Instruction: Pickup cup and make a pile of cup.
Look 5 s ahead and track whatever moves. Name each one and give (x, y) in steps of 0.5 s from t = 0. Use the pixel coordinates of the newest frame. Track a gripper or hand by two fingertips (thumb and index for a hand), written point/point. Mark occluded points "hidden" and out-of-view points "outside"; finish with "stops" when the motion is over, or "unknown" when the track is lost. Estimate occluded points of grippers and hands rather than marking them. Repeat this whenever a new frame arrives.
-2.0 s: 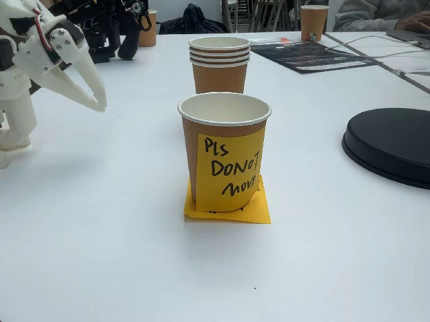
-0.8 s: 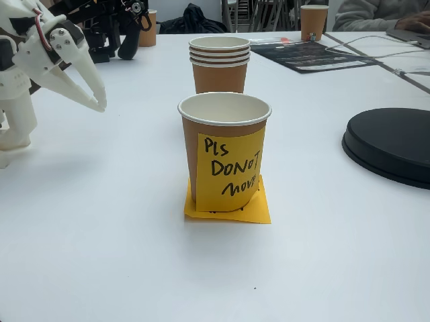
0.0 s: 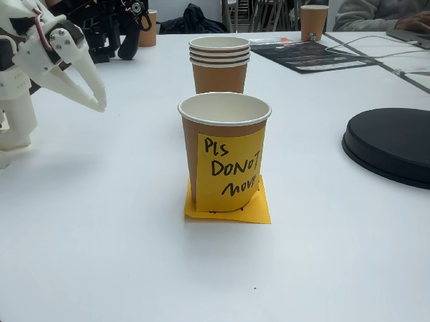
brown cardboard box: hidden hidden hidden (410, 72) (410, 61) (410, 52) (410, 59) (410, 69) (410, 70) (410, 75) (410, 77)
human hand on the left: outside outside (125, 18)/(137, 27) (130, 21)/(143, 27) (134, 15)/(148, 20) (135, 4)/(148, 8) (135, 0)/(148, 2) outside outside outside outside
gripper: (104, 117)/(104, 117) (104, 117)/(104, 117) (104, 117)/(104, 117) (104, 117)/(104, 117) (103, 119)/(103, 119) (104, 95)/(104, 95) (130, 40)/(130, 40) outside outside outside (197, 10)/(211, 3)

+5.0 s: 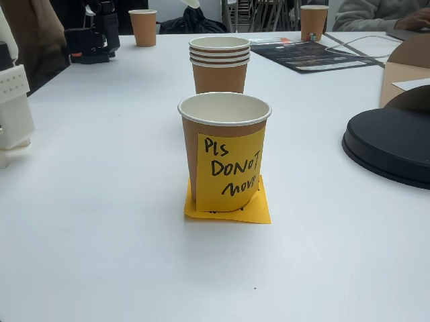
human hand on the left: outside outside outside outside (149, 1)/(160, 7) outside outside outside (153, 3)/(165, 11) (160, 9)/(173, 15) (166, 12)/(179, 19)
gripper: (197, 10)/(211, 3) (175, 40)/(191, 31) (165, 58)/(186, 46) (167, 76)/(188, 63) (168, 89)/(189, 74) (168, 98)/(188, 83) (171, 101)/(190, 86) (171, 102)/(189, 87) (169, 122)/(187, 106) (187, 134)/(204, 116) (188, 144)/(204, 125)

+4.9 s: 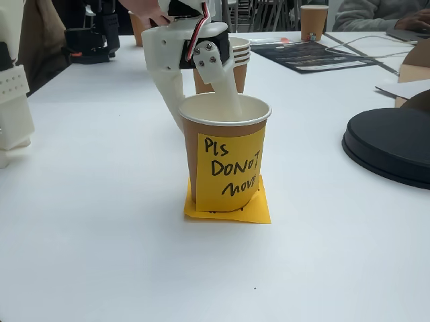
brown paper cup with yellow note: (225, 152) (236, 152) (231, 151) (228, 148) (233, 125) (236, 53) (236, 9) hidden hidden hidden (219, 4)
gripper: (188, 143)/(204, 125) (201, 146)/(216, 127) (198, 152)/(205, 143) (192, 154)/(192, 154) (197, 131)/(197, 131) (202, 63)/(202, 63) outside outside outside outside outside

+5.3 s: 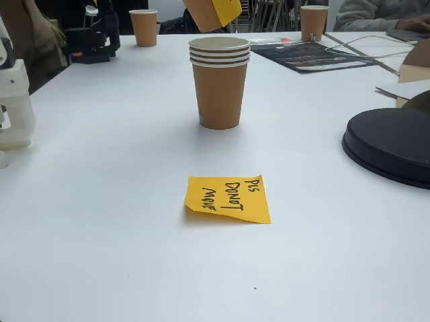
brown paper cup with yellow note: (209, 6) (208, 11) (208, 17) (208, 22) (216, 53) (218, 62) (218, 63) stops
human hand on the left: outside outside outside outside outside outside outside (136, 1)/(146, 9) (134, 5)/(145, 18) (133, 8)/(144, 21) (133, 4)/(146, 12)
gripper: outside (182, 0)/(182, 0) (184, 10)/(184, 10) (186, 19)/(186, 19) (186, 21)/(176, 13) (174, 33)/(167, 23) (163, 24)/(164, 15) (134, 44)/(142, 32) (123, 60)/(131, 47) (119, 65)/(127, 51) (112, 76)/(116, 70)

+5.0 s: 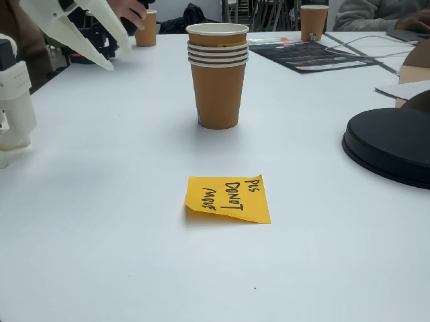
human hand on the left: (133, 4)/(146, 12) (133, 4)/(146, 10) (133, 7)/(147, 12) (133, 13)/(147, 18) (132, 18)/(146, 23) outside outside outside outside outside outside
gripper: (112, 76)/(116, 70) (107, 79)/(107, 79) (103, 98)/(103, 98) (104, 106)/(104, 105) (102, 120)/(102, 120) stops

